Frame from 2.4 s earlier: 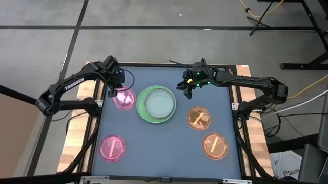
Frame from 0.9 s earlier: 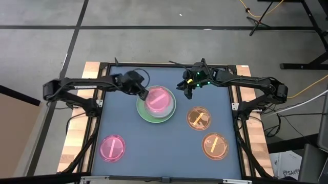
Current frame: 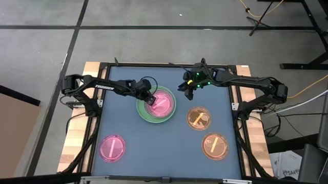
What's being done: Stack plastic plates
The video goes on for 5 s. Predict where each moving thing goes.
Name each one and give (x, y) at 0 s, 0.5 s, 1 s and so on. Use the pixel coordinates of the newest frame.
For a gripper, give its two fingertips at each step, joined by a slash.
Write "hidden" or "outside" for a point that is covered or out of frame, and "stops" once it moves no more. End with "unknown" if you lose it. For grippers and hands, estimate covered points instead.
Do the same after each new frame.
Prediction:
robot's left gripper: (151, 97)/(151, 97) (151, 97)/(151, 97) (150, 96)/(152, 97) (151, 93)/(153, 94) (152, 98)/(154, 100) (153, 104)/(154, 107) (153, 108)/(154, 111) stops
robot's right gripper: (178, 89)/(179, 87) (178, 89)/(179, 87) (178, 89)/(179, 87) (178, 90)/(179, 87) (179, 90)/(179, 88) (181, 92)/(182, 90) (186, 96)/(187, 94) (190, 101)/(191, 98) (190, 107)/(190, 103) (191, 109)/(190, 105) (193, 110)/(191, 106)

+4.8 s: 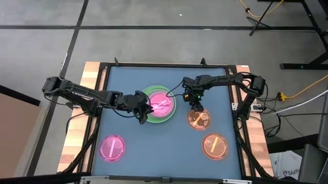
translucent orange plate: (198, 119) (198, 119) (198, 119) (198, 118) (197, 117) (194, 117) (186, 113) (168, 105) (161, 102) stops
robot's right gripper: (191, 110)/(190, 105) (194, 112)/(193, 107) (194, 111)/(192, 107) (193, 110)/(192, 108) (193, 109)/(193, 108) (191, 107)/(191, 107) (184, 101)/(184, 101) (172, 92)/(172, 92) (165, 89)/(165, 89) stops

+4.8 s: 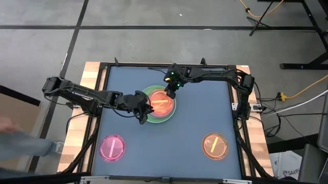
robot's left gripper: (153, 108)/(154, 110) (153, 108)/(154, 110) (153, 108)/(154, 111) (153, 108)/(154, 111) (150, 113)/(151, 116) (139, 121)/(139, 123) (130, 124)/(131, 127) (129, 126)/(129, 129) (127, 125)/(128, 128) (122, 127)/(122, 130) (119, 131)/(118, 134)
robot's right gripper: (165, 90)/(165, 90) (165, 90)/(165, 90) (165, 91)/(165, 90) (165, 92)/(165, 89) (165, 91)/(165, 89) (168, 94)/(168, 91) (167, 107)/(167, 104) (177, 110)/(177, 107) (187, 119)/(187, 116) stops

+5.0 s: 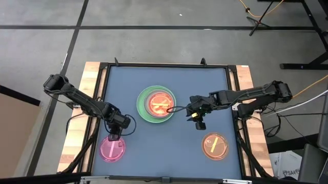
translucent pink plate: (112, 148) (112, 148) (112, 148) (112, 148) (112, 148) (112, 148) (112, 148) (112, 148) (112, 148) (113, 149) (122, 152)
robot's left gripper: (119, 131)/(118, 134) (118, 132)/(118, 135) (119, 133)/(118, 135) (120, 133)/(120, 135) (121, 134)/(121, 137) (121, 135)/(120, 137) (119, 134)/(119, 136) (119, 135)/(118, 137) (117, 136)/(116, 138) (117, 136)/(117, 137) (123, 139)/(123, 139)

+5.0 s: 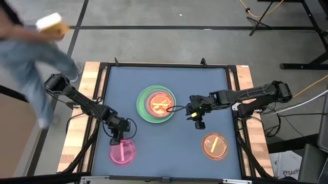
translucent pink plate: (122, 152) (147, 142) (159, 107) (160, 105) stops
robot's left gripper: (123, 139)/(123, 139) (140, 132)/(140, 132) (148, 107)/(148, 107) (148, 101)/(148, 101) (149, 104)/(149, 104) (149, 104)/(149, 104) (149, 104)/(149, 103) (148, 104)/(150, 104) (149, 105)/(150, 105) (147, 113)/(149, 113) (150, 119)/(151, 120)
robot's right gripper: (187, 119)/(186, 116) (184, 119)/(183, 115) (183, 117)/(182, 113) (180, 116)/(179, 113) (180, 116)/(180, 113) (180, 117)/(180, 113) (180, 117)/(180, 113) (182, 117)/(181, 113) (184, 117)/(184, 114) (188, 120)/(187, 116) (188, 120)/(188, 116)

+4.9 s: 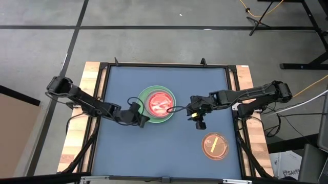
translucent orange plate: (215, 146) (215, 146) (215, 146) (215, 146) (215, 146) (215, 146) (213, 147) (197, 145) (179, 133) (167, 110) (162, 100)
robot's right gripper: (188, 120)/(188, 116) (190, 126)/(189, 123) (203, 136)/(202, 133) (206, 135)/(205, 132) (208, 137)/(207, 134) (208, 136)/(207, 133) (207, 135)/(207, 135) (197, 137)/(197, 137) (182, 122)/(182, 122) (175, 98)/(175, 98) (172, 92)/(172, 92)

